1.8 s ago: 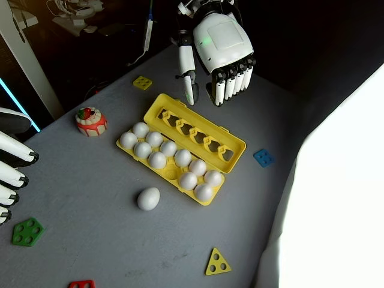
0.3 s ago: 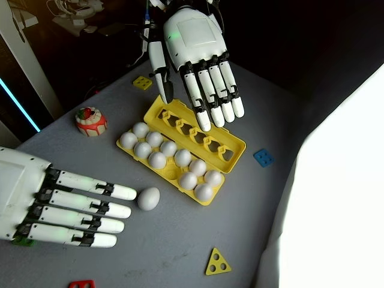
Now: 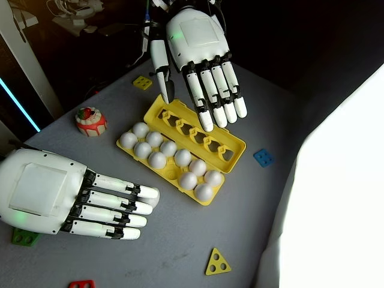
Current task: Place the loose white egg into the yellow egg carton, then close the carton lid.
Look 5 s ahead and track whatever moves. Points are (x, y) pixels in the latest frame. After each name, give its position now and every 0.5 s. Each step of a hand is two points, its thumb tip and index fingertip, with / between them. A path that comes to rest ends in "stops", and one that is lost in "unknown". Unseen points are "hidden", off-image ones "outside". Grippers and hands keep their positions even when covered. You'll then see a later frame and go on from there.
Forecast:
white egg: (148, 199) (148, 199) (148, 199) (148, 199) (148, 199) (148, 199) (149, 196) (151, 190) (154, 184) (160, 177) (166, 171)
left robot hand: (96, 177)/(158, 193) (121, 177)/(173, 203) (128, 182)/(175, 203) (134, 188)/(177, 203) (138, 192)/(178, 205) (140, 194)/(177, 207) (142, 191)/(174, 203) (144, 183)/(173, 197) (147, 175)/(174, 191) (154, 169)/(179, 184) (160, 163)/(183, 176)
right robot hand: (169, 103)/(209, 131) (181, 106)/(225, 130) (182, 106)/(225, 129) (182, 105)/(223, 127) (181, 104)/(221, 126) (180, 102)/(222, 125) (180, 102)/(224, 124) (178, 102)/(221, 124) (177, 103)/(219, 124) (182, 102)/(224, 123) (187, 102)/(228, 121)

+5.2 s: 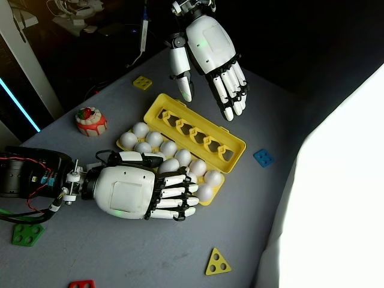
white egg: (169, 169) (170, 169) (171, 170) (172, 170) (172, 170) (172, 170) (172, 171) (171, 171) (168, 175) (164, 178) (163, 178)
yellow egg carton: (181, 149) (181, 149) (181, 149) (181, 149) (181, 149) (181, 149) (181, 150) (181, 150) (180, 153) (174, 159) (170, 165)
left robot hand: (163, 160)/(185, 173) (163, 160)/(192, 185) (163, 160)/(199, 197) (163, 160)/(206, 209) (129, 166)/(175, 218) (96, 172)/(145, 227) (69, 173)/(120, 229) (65, 157)/(119, 206) (64, 148)/(119, 195) (64, 150)/(119, 199) (64, 151)/(119, 202)
right robot hand: (189, 101)/(230, 121) (191, 101)/(232, 120) (193, 101)/(234, 119) (195, 101)/(236, 119) (200, 106)/(231, 121) (205, 111)/(226, 123) (208, 116)/(222, 125) (202, 119)/(216, 126) (202, 120)/(216, 131) (180, 120)/(200, 138) (142, 120)/(168, 142)

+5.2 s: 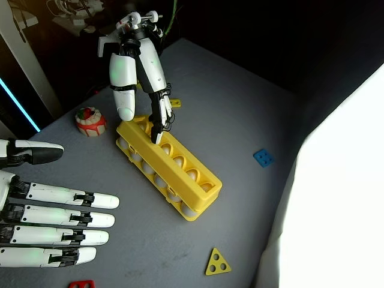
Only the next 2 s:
left robot hand: (64, 150)/(119, 202) (64, 148)/(119, 201) (64, 148)/(119, 201) (64, 149)/(96, 199) (65, 149)/(74, 196)
right robot hand: (127, 121)/(155, 143) (101, 125)/(132, 150) (115, 126)/(150, 152) (148, 118)/(176, 131) (181, 109)/(202, 110)

